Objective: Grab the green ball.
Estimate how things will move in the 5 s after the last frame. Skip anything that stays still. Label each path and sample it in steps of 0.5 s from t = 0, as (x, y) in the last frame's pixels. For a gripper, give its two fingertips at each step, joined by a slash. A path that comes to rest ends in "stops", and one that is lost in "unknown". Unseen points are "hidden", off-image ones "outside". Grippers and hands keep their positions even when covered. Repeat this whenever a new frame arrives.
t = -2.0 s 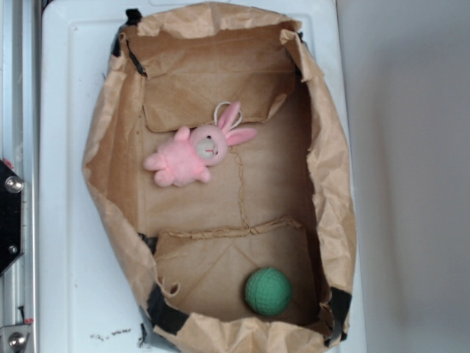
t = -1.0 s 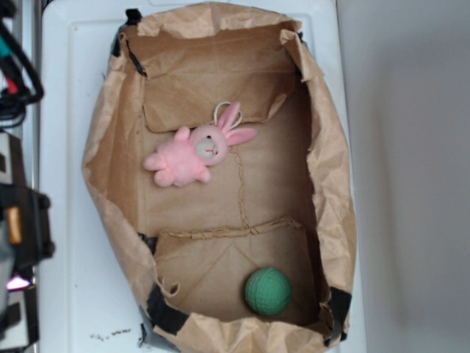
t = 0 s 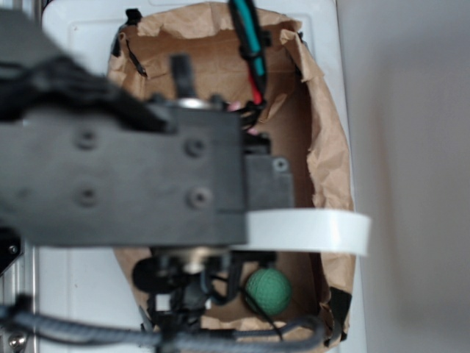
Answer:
robot's right gripper: (192, 187)/(190, 278) (244, 185)/(232, 267) (249, 211)/(216, 281) (250, 211)/(215, 279) (253, 212)/(210, 274) (276, 210)/(224, 259) (282, 210)/(224, 253) (284, 209)/(226, 246) (257, 232)/(197, 263) (261, 255)/(204, 288) (252, 277)/(194, 309)

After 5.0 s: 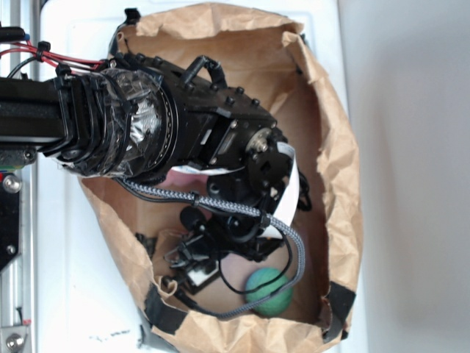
robot's right gripper: (252, 277)/(194, 309) (254, 291)/(194, 326) (254, 291)/(194, 326) (256, 292)/(196, 328) (283, 317)/(220, 351) (280, 333)/outside (277, 339)/outside (256, 332)/outside (238, 316)/outside (258, 292)/(234, 340) (277, 260)/(258, 311)

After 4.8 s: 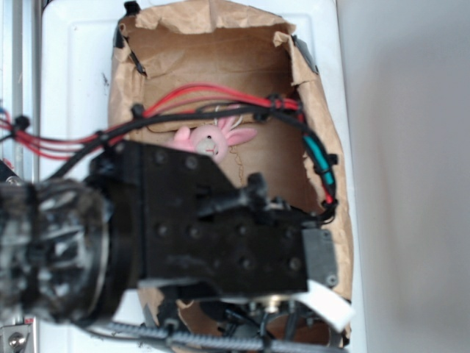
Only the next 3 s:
green ball: hidden (268, 259) (267, 210) (246, 213) (242, 227) (240, 221) (239, 218)
robot's right gripper: (272, 276)/(251, 325) (278, 243)/(261, 293) (275, 199)/(262, 248) (251, 194)/(230, 243) (253, 205)/(219, 256) (254, 217)/(213, 265) (268, 221)/(229, 268)

